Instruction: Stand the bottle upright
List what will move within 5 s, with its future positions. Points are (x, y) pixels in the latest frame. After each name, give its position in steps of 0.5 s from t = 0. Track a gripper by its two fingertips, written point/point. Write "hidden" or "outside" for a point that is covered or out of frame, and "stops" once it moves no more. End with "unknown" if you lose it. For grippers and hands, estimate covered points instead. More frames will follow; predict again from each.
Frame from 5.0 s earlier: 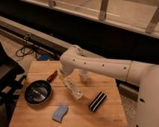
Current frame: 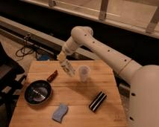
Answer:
robot's right gripper: (60, 58)/(60, 57) (60, 56)/(60, 55) (59, 56)/(60, 55) (58, 57)/(58, 56) (58, 58)/(58, 57) (59, 58)/(59, 57) (60, 60)/(60, 57) (60, 64)/(63, 55) (60, 64)/(63, 54) (61, 60)/(62, 56) (61, 60)/(62, 56)

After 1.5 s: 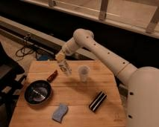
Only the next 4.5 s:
robot's right gripper: (58, 57)/(58, 56) (58, 58)/(58, 57) (59, 58)/(59, 57) (60, 60)/(60, 57) (60, 64)/(63, 55) (60, 64)/(63, 54) (61, 60)/(62, 56) (61, 60)/(62, 56) (60, 60)/(62, 54) (59, 59)/(60, 55)

